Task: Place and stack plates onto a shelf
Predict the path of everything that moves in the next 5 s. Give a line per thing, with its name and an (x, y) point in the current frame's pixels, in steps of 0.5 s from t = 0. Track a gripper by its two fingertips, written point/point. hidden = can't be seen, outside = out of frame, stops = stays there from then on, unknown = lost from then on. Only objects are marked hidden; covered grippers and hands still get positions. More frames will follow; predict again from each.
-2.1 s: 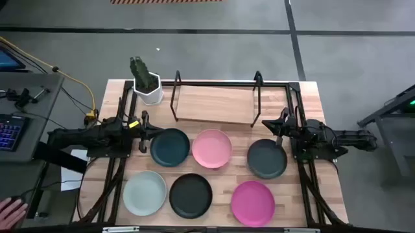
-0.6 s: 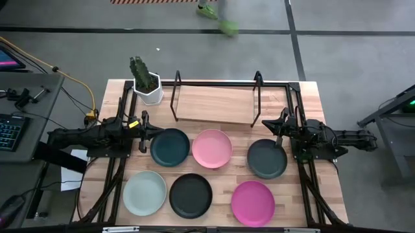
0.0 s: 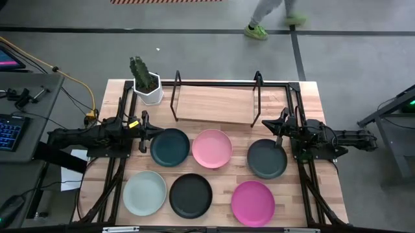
robot's right gripper: (262, 121)/(262, 121) (261, 121)/(262, 121) (262, 121)/(262, 121) (262, 121)/(262, 121) (262, 121)/(262, 121) (262, 121)/(262, 121) (262, 121)/(262, 121) (262, 121)/(262, 121) (262, 121)/(262, 121) (279, 101)/(279, 101) (271, 113)/(271, 113)

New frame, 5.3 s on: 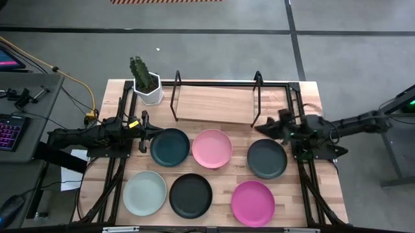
light pink plate: (212, 148) (212, 148) (212, 148) (211, 149) (212, 150) (221, 142) (223, 101) (222, 97) (220, 94) (221, 97) (224, 99)
robot's right gripper: (252, 131)/(251, 130) (238, 144)/(243, 142) (228, 150)/(234, 149) (226, 148)/(231, 146) (230, 144)/(231, 144) (237, 128)/(237, 128) (240, 104)/(240, 104) (239, 102)/(239, 102) (244, 87)/(244, 87) (234, 85)/(234, 85) (238, 87)/(238, 87)

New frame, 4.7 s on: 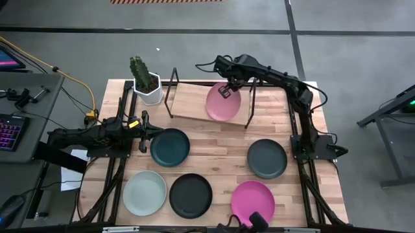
light pink plate: (223, 101) (224, 98) (227, 103) (226, 102) (226, 103) (229, 104) (231, 104) stops
robot's right gripper: (235, 88)/(235, 88) (239, 87)/(239, 87) (214, 88)/(214, 88) (210, 88)/(210, 88) (205, 94)/(205, 94) (211, 98)/(211, 98) (210, 95)/(210, 95) (200, 101)/(200, 101) (210, 113)/(210, 113) (216, 120)/(216, 120) (232, 125)/(232, 125)

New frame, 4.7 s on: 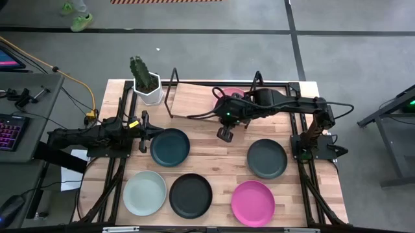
dark teal plate: (170, 147) (170, 147) (170, 147) (170, 147) (170, 147) (170, 147) (170, 147) (170, 147) (170, 147) (170, 147) (180, 144)
robot's left gripper: (164, 131)/(164, 131) (164, 131)/(164, 131) (163, 128)/(163, 128) (163, 128)/(163, 128) (158, 121)/(157, 121) (158, 137)/(159, 141) (144, 138)/(150, 140) (146, 137)/(152, 140) (146, 140)/(153, 143) (151, 144)/(156, 145) (160, 141)/(160, 141)
robot's right gripper: (221, 121)/(221, 121) (240, 127)/(240, 127) (240, 134)/(240, 134) (240, 138)/(240, 138) (239, 132)/(239, 132) (239, 134)/(239, 134) stops

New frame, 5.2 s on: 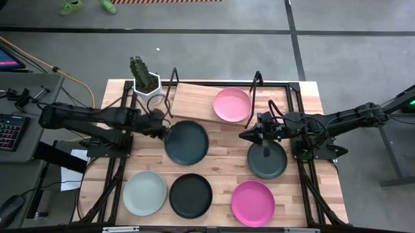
dark teal plate: (186, 142) (197, 104) (190, 101) (188, 98) (191, 101) (195, 101) stops
robot's left gripper: (170, 132)/(170, 132) (182, 95)/(182, 95) (178, 108)/(178, 108) (177, 113)/(177, 113) (181, 116)/(181, 116) (182, 114)/(183, 113) (180, 112)/(183, 109) (190, 108)/(193, 109) (162, 99)/(162, 100) stops
robot's right gripper: (239, 136)/(239, 136) (239, 133)/(239, 133) (239, 133)/(239, 133) (239, 133)/(239, 133) (239, 133)/(239, 133) (239, 131)/(239, 131) (239, 130)/(239, 130) (240, 126)/(240, 126) (264, 82)/(264, 82) (274, 110)/(274, 110) (262, 109)/(262, 109)

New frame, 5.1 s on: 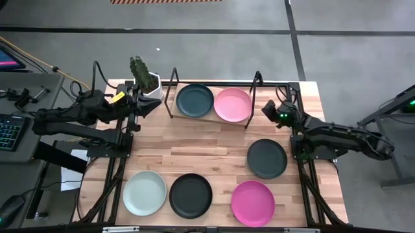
robot's left gripper: (162, 101)/(162, 101) (159, 91)/(159, 91) (159, 91)/(159, 91) (156, 92)/(156, 92) (157, 97)/(157, 97) stops
robot's right gripper: (261, 109)/(261, 109) (255, 105)/(255, 105) (251, 104)/(251, 104) (255, 99)/(255, 99) (271, 97)/(271, 97) (265, 99)/(265, 99) (246, 146)/(246, 146) (272, 198)/(273, 194) (269, 201)/(275, 198) (267, 204)/(272, 201) (259, 201)/(259, 200)

